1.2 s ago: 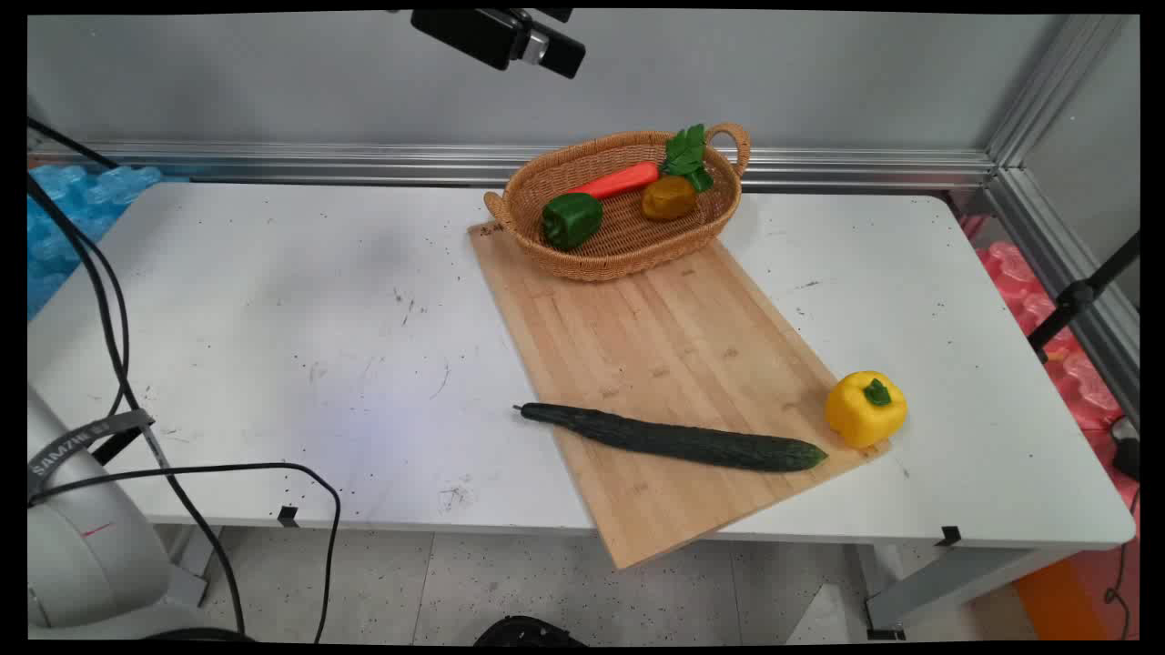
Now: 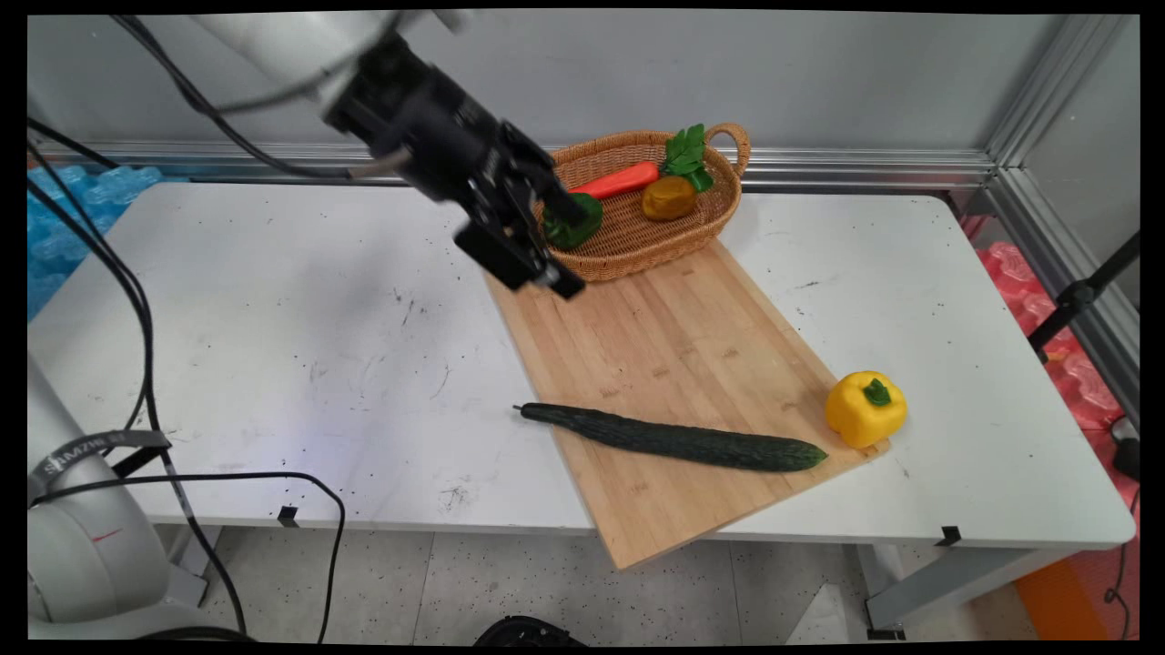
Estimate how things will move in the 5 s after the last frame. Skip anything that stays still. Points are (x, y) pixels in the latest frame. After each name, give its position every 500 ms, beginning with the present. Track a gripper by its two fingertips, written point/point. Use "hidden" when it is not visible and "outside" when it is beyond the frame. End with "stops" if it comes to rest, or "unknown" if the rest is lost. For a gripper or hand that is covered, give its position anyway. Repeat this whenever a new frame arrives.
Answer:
dark green cucumber: (673, 440) (673, 440) (673, 440) (673, 440) (674, 439) (677, 433) (680, 426) (654, 372) (609, 285) (564, 199) (571, 180)
black robot gripper: (575, 289)/(581, 217) (606, 362)/(615, 287) (633, 423)/(645, 348) (653, 460)/(665, 388) (666, 471)/(676, 405) (671, 458)/(680, 407) (677, 444)/(683, 410) (655, 386)/(661, 361) (616, 300)/(622, 277) (576, 213)/(583, 193) (584, 193)/(591, 174)

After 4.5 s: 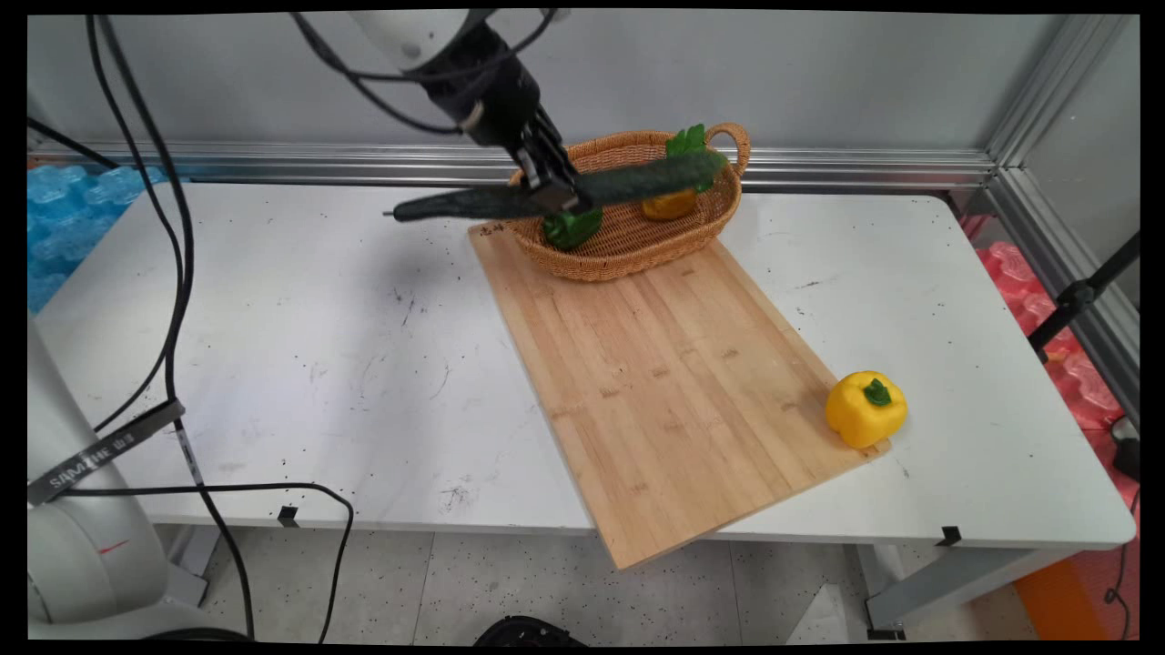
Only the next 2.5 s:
dark green cucumber: (561, 193) (572, 179) (582, 166) (598, 189) (614, 212) (626, 231)
black robot gripper: (573, 207)/(581, 187) (585, 192)/(592, 173) (597, 176)/(603, 158) (620, 199)/(622, 179) (644, 221)/(642, 200) (663, 238)/(657, 217)

